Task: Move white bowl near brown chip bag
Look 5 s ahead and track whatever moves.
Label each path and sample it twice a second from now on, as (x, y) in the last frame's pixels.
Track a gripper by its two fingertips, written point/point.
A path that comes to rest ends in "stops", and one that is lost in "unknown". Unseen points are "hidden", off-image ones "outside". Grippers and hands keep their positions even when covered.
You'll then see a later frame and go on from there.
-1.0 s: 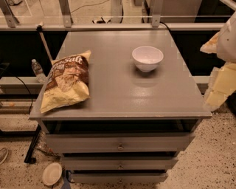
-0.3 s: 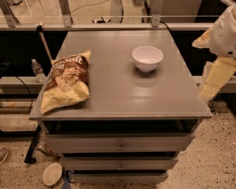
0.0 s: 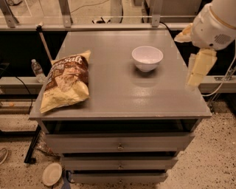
white bowl: (147, 59) (147, 59) (147, 59) (147, 59) (147, 59) (146, 59) (140, 59) (139, 62) (138, 57) (132, 58) (114, 59)
robot gripper with yellow fingers: (175, 40)/(189, 89) (156, 41)/(176, 84) (149, 46)/(167, 85) (146, 50)/(162, 88) (142, 54)/(155, 93) (139, 59)/(150, 92) (140, 66)/(144, 85) (141, 69)/(142, 73) (139, 63)/(140, 66) (133, 64)/(135, 68) (119, 65)/(120, 70)

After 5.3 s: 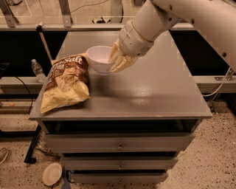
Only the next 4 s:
white bowl: (103, 59) (89, 69) (90, 74) (93, 72) stops
brown chip bag: (67, 82) (63, 82) (61, 82) stops
robot gripper with yellow fingers: (109, 66)/(111, 72) (96, 76)/(98, 82) (96, 82)/(98, 88) (99, 80)/(101, 86) (100, 80)/(102, 85) (97, 77)/(107, 91) (90, 63)/(119, 100) (91, 60)/(122, 97) (100, 52)/(132, 87)

